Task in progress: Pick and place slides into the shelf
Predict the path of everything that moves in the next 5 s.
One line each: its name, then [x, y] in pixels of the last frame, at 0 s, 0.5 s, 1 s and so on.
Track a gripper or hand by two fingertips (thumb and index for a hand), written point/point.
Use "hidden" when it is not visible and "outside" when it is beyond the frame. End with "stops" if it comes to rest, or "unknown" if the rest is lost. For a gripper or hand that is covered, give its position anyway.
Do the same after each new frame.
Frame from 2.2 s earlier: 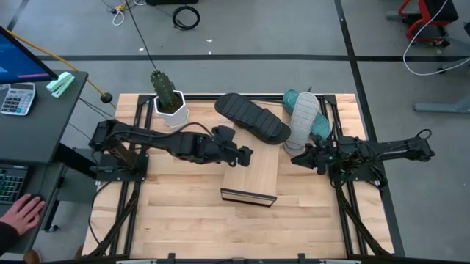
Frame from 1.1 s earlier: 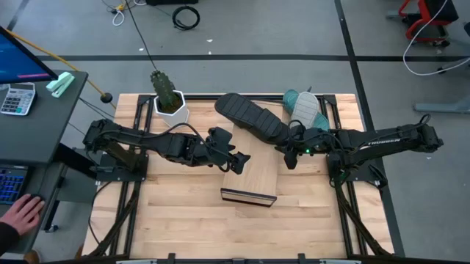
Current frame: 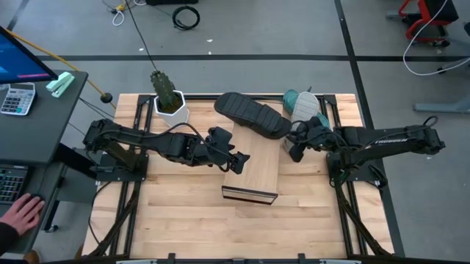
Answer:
robot's left gripper: [235, 147]/[249, 156] [235, 147]/[249, 156] [235, 147]/[249, 156] [235, 147]/[249, 156] [235, 147]/[249, 156] [235, 149]/[249, 158] [235, 150]/[249, 161] [233, 152]/[248, 161] [256, 144]/[266, 155] [242, 123]/[241, 135] [223, 115]/[221, 124]
robot's right gripper: [286, 137]/[289, 133] [282, 145]/[284, 142] [285, 135]/[288, 131] [285, 142]/[288, 139] [283, 137]/[285, 134] [286, 131]/[289, 128] [292, 134]/[295, 130] [305, 137]/[308, 133] [305, 137]/[308, 134] [308, 136]/[311, 132] [323, 131]/[327, 129]

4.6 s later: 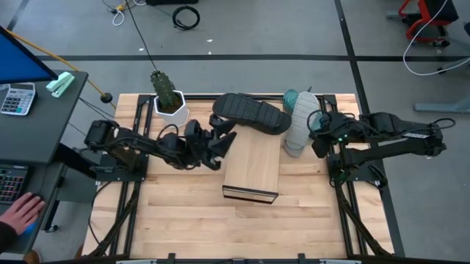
robot's left gripper: [236, 121]/[234, 133] [218, 113]/[216, 122] [214, 115]/[210, 122] [213, 117]/[208, 124] [212, 121]/[205, 129] stops
robot's right gripper: [309, 136]/[312, 133] [325, 130]/[329, 128] [321, 129]/[325, 129] [311, 132]/[314, 133] [298, 129]/[311, 132] [308, 117]/[321, 124] [308, 117]/[322, 123] [307, 115]/[321, 122] [299, 113]/[312, 118] [294, 111]/[307, 115] [296, 110]/[309, 115]

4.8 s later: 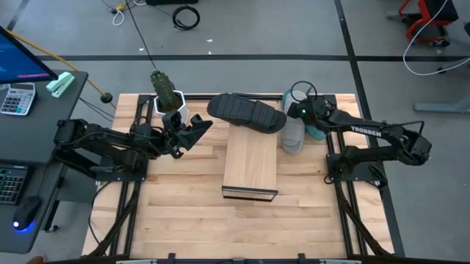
light grey slide sandal: [295, 122] [296, 121] [298, 121] [300, 117] [305, 112] [307, 107] [299, 106] [281, 110] [266, 119] [261, 126] [257, 131]
robot's left gripper: [211, 123]/[205, 130] [211, 122]/[205, 129] [211, 122]/[205, 129] [211, 122]/[205, 129] [211, 122]/[205, 129] [211, 122]/[205, 129] [208, 124]/[201, 131] [199, 126]/[191, 135] [194, 138]/[185, 147] stops
robot's right gripper: [296, 110]/[308, 115] [298, 110]/[308, 113] [300, 109]/[308, 112] [304, 106]/[311, 109] [307, 103]/[315, 105] [313, 94]/[321, 96] [303, 92]/[310, 91] [278, 97]/[283, 94] [262, 107]/[264, 102] [254, 118]/[254, 115] [252, 121]/[251, 116]

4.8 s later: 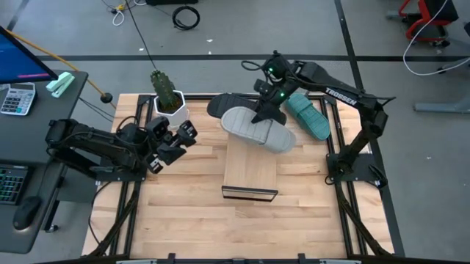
light grey slide sandal: [258, 130] [255, 133] [253, 136] stops
robot's right gripper: [252, 122]/[251, 118] [251, 126]/[250, 120] [247, 131]/[245, 125] [244, 134]/[243, 127] [246, 135]/[245, 127] [246, 138]/[245, 126] [245, 134]/[245, 122] [254, 123]/[254, 110] [277, 125]/[279, 112] [301, 130]/[308, 119] [301, 146]/[310, 136]

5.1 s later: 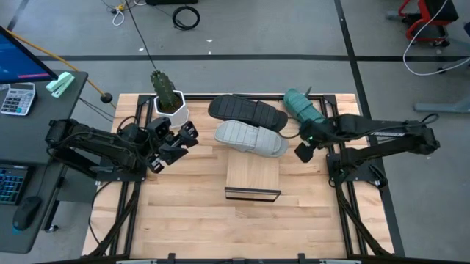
robot's right gripper: [300, 148]/[309, 139] [299, 145]/[310, 136] [307, 128]/[321, 125] [311, 111]/[324, 113] [306, 116]/[318, 115] [304, 123]/[316, 122] [305, 125]/[317, 123] [303, 127]/[314, 123] [305, 123]/[317, 121] [297, 111]/[309, 110] [272, 102]/[282, 100]

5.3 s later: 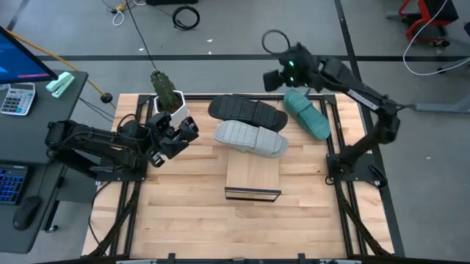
hand on the right: outside outside [316, 252]/[334, 253] [324, 245]/[344, 246] [323, 242]/[344, 241] [326, 251]/[348, 245] [320, 255]/[343, 251] [315, 253]/[340, 251] [315, 250]/[338, 249] [311, 255]/[336, 254] [310, 254]/[335, 253]
robot's right gripper: [270, 77]/[280, 75] [276, 68]/[283, 65] [295, 63]/[302, 62] [304, 72]/[311, 71] [307, 79]/[313, 78] [307, 87]/[314, 86] [304, 98]/[315, 97] [300, 99]/[313, 98] [304, 97]/[318, 96] [300, 105]/[315, 105] [299, 106]/[313, 107]

